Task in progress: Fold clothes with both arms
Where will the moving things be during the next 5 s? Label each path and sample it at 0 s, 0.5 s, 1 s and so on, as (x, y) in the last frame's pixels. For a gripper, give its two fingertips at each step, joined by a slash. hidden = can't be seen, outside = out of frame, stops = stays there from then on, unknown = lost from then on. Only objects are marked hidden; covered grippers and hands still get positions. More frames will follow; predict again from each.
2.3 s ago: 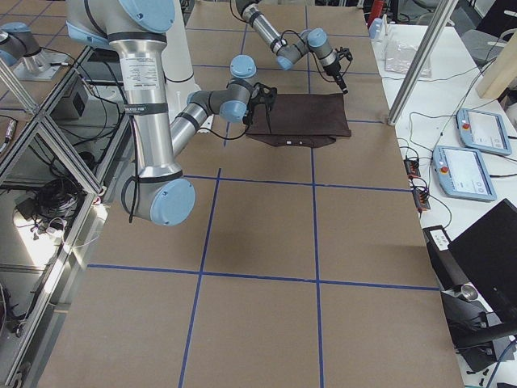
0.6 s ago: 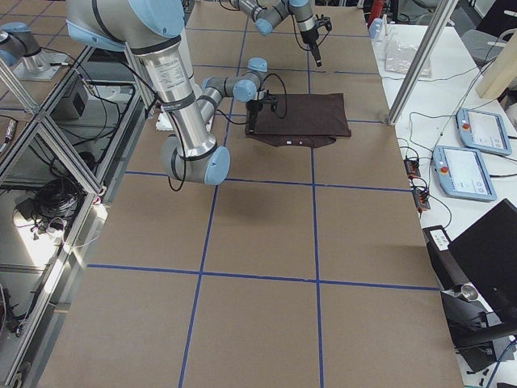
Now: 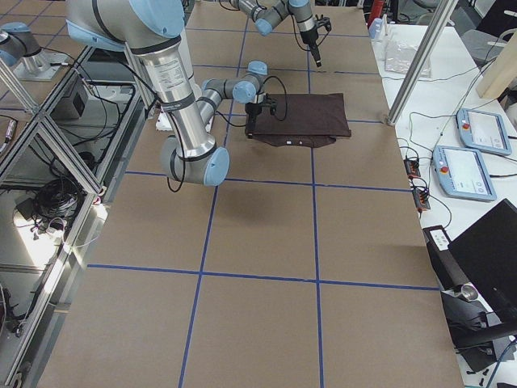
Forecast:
robot's left gripper: (316, 58)/(319, 67) (316, 58)/(319, 67) (316, 59)/(319, 67) (315, 59)/(319, 67) (313, 61)/(316, 69) (282, 77)/(287, 83) (248, 93)/(255, 100) (245, 95)/(252, 102) (245, 96)/(251, 103) (246, 99)/(250, 103) (247, 101)/(248, 102)
robot's right gripper: (251, 127)/(250, 138) (251, 130)/(250, 140) (254, 135)/(253, 145) (254, 147)/(253, 158) (262, 132)/(263, 144) (271, 111)/(273, 125) (273, 104)/(274, 119) stops

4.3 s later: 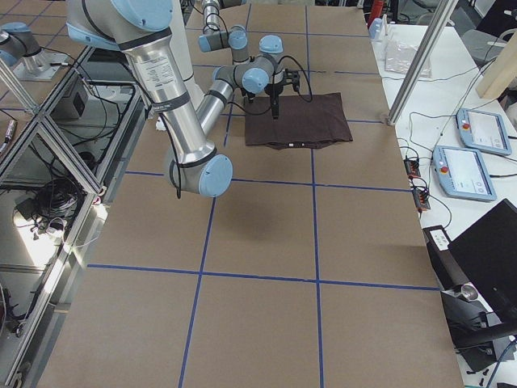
robot's right gripper: (275, 103)/(276, 118) (275, 103)/(276, 118) (275, 103)/(276, 119) (269, 105)/(264, 120) (259, 111)/(248, 123) (257, 117)/(246, 128) (257, 124)/(245, 134) (253, 126)/(242, 137) (252, 129)/(241, 140) (252, 132)/(241, 143) (252, 134)/(241, 144)

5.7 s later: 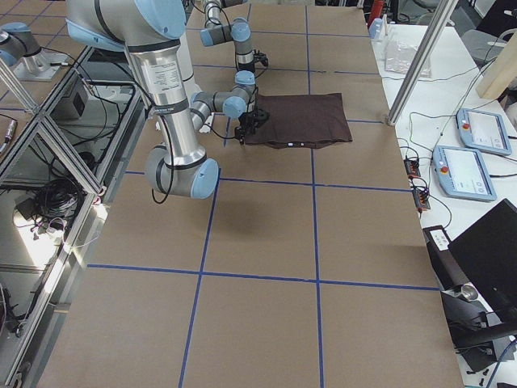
dark brown T-shirt: (298, 120) (299, 120) (299, 120) (300, 120) (296, 119) (291, 117) (287, 115) (288, 115) (291, 114) (294, 114) (296, 114)
robot's left gripper: (252, 95)/(252, 96) (252, 95)/(252, 96) (252, 95)/(252, 96) (252, 95)/(252, 96) (252, 95)/(252, 96) (251, 91)/(251, 91) (240, 84)/(241, 85) (234, 82)/(234, 82) (251, 76)/(251, 76) (275, 74)/(275, 74) (285, 80)/(286, 80)
robot's right gripper: (252, 134)/(242, 144) (253, 134)/(243, 143) (252, 134)/(245, 141) (252, 135)/(247, 140) (252, 135)/(251, 135) (252, 127)/(252, 127) (242, 118)/(242, 119) (240, 114)/(239, 114) (261, 109)/(261, 110) (282, 110)/(281, 110) (292, 109)/(292, 109)

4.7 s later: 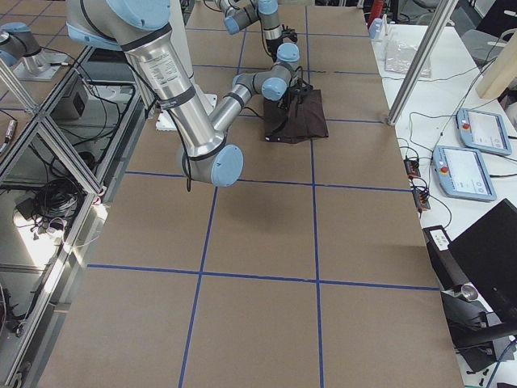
robot's left gripper: (280, 76)/(280, 76) (288, 80)/(288, 80) (317, 83)/(318, 84) (340, 64)/(346, 71) (338, 53)/(342, 61) (328, 22)/(328, 30) outside/(314, 3) outside outside/(289, 1) outside/(284, 1) outside
robot's right gripper: (286, 110)/(286, 110) (295, 111)/(295, 111) (318, 114)/(317, 115) (345, 124)/(338, 133) (357, 135)/(352, 150) (358, 179)/(359, 199) (334, 232)/(340, 259) (303, 247)/(308, 276) (293, 249)/(297, 277) (289, 248)/(292, 277) (288, 244)/(291, 273)

